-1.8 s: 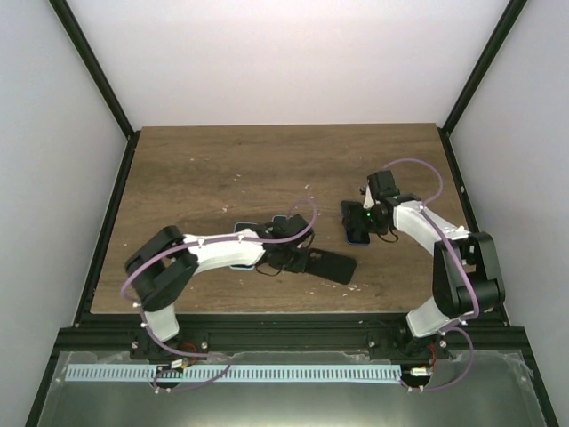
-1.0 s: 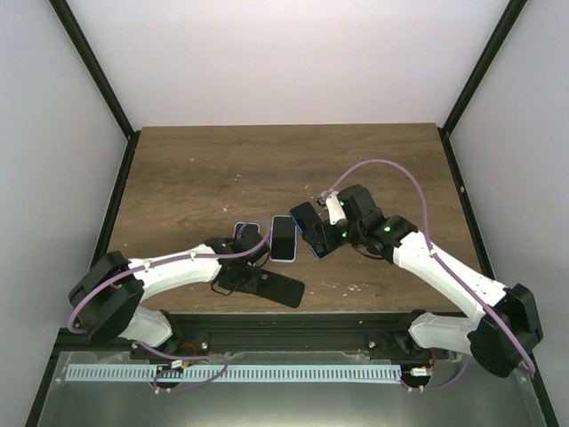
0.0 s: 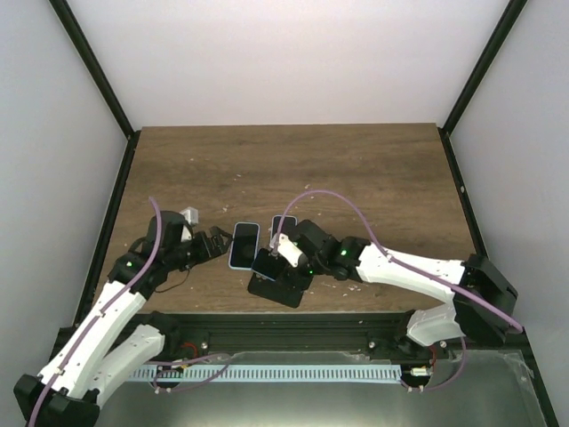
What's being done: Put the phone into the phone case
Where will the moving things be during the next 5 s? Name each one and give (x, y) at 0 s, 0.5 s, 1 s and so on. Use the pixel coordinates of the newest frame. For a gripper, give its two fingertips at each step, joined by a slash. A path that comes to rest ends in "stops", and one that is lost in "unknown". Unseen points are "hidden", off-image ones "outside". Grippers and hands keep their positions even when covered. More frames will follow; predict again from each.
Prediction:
blue-edged smartphone: (282, 270) (277, 282) (276, 285) stops
robot's left gripper: (206, 249)/(231, 238) (215, 266)/(235, 255) (223, 268)/(240, 258) (229, 271)/(244, 261) (236, 278)/(246, 270) (241, 280)/(250, 274) (246, 280)/(254, 276) stops
robot's right gripper: (276, 282)/(288, 260) (273, 293)/(283, 270) (275, 298)/(284, 276) (275, 299)/(284, 276) (272, 297)/(281, 274) (267, 295)/(281, 270) (289, 282)/(302, 275) (293, 282)/(301, 279) (295, 286)/(303, 285) (296, 286)/(305, 285) (297, 289)/(307, 289)

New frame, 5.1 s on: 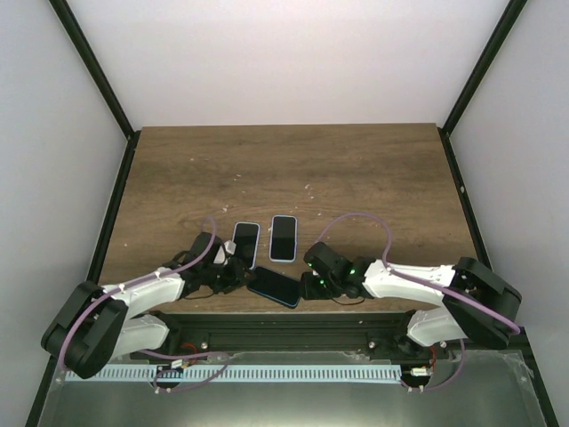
blue-edged smartphone: (275, 286) (276, 287) (276, 287) (276, 288) (278, 288) (274, 292) (269, 293) (267, 295) (266, 295) (265, 294) (266, 289)
black phone case: (275, 287) (276, 287) (276, 288) (276, 288) (278, 288) (274, 293) (269, 294) (267, 296) (265, 296) (264, 295) (265, 290)
robot's left gripper: (248, 281)/(256, 276) (250, 280)/(257, 276) (249, 280)/(257, 275) (247, 283)/(255, 277) (250, 289)/(257, 282) (254, 280)/(261, 275) (250, 293)/(258, 286) stops
robot's right gripper: (298, 291)/(306, 291) (295, 296)/(301, 297) (295, 300)/(301, 301) (292, 289)/(308, 287) (280, 288)/(297, 283) (280, 297)/(293, 298) (274, 295)/(288, 296) (266, 295)/(277, 299) (266, 294)/(272, 296) stops

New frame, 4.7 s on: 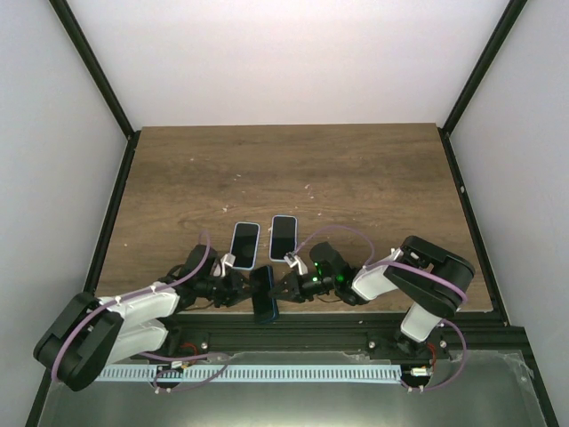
blue-edged smartphone: (265, 294) (267, 286) (270, 270) (277, 245) (274, 247) (269, 254) (267, 254) (268, 251) (267, 250) (265, 257) (264, 268)
black phone case: (264, 294) (266, 286) (270, 270) (277, 245) (274, 247) (269, 254) (267, 254) (268, 251) (267, 250) (265, 257) (264, 268)
robot's left gripper: (251, 294)/(257, 288) (252, 294)/(258, 288) (252, 272)/(260, 263) (263, 269)/(265, 264) (264, 271)/(265, 270) (265, 267)/(265, 265) (265, 263)/(264, 262) (266, 256)/(266, 255) (265, 256)/(265, 257) (264, 266)/(264, 266) (262, 274)/(262, 275)
robot's right gripper: (269, 295)/(271, 296) (271, 294)/(273, 295) (276, 272)/(277, 272) (283, 249)/(284, 249) (283, 248)/(284, 248) (276, 259)/(277, 259) (272, 264)/(277, 263) (274, 270)/(279, 269) (277, 271)/(278, 271) (273, 258)/(283, 256) (268, 250)/(275, 247)

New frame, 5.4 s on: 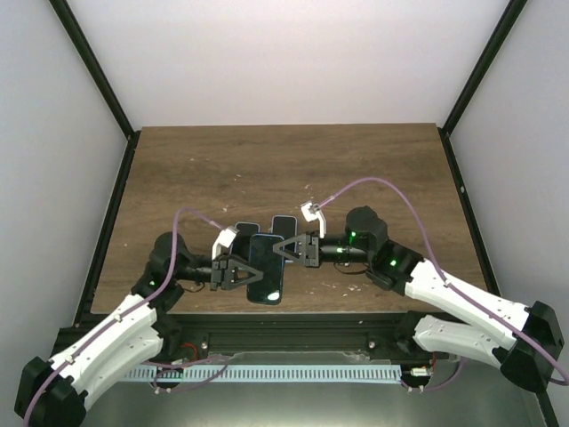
blue-edged smartphone: (266, 269) (268, 265) (269, 257) (269, 249) (269, 242) (276, 238) (300, 232) (319, 232) (323, 235) stops
black phone case: (266, 269) (268, 265) (269, 257) (269, 249) (269, 242) (276, 238) (300, 232) (319, 232) (323, 235) stops
robot's left gripper: (263, 274)/(263, 275) (266, 271)/(266, 272) (267, 268)/(267, 268) (268, 252)/(268, 252) (266, 248)/(267, 249) (261, 243)/(265, 245) (250, 242)/(265, 244) (242, 243)/(261, 245) (238, 244)/(258, 245) (230, 239)/(253, 238) (206, 214)/(234, 209)
robot's right gripper: (274, 247)/(275, 246) (278, 244)/(280, 243) (277, 244)/(285, 239) (273, 259)/(281, 256) (276, 263)/(276, 263) (276, 262)/(277, 261) (307, 244)/(309, 244) (322, 245)/(324, 246) (323, 245)/(327, 248) (320, 239)/(341, 250) (330, 206)/(354, 212)

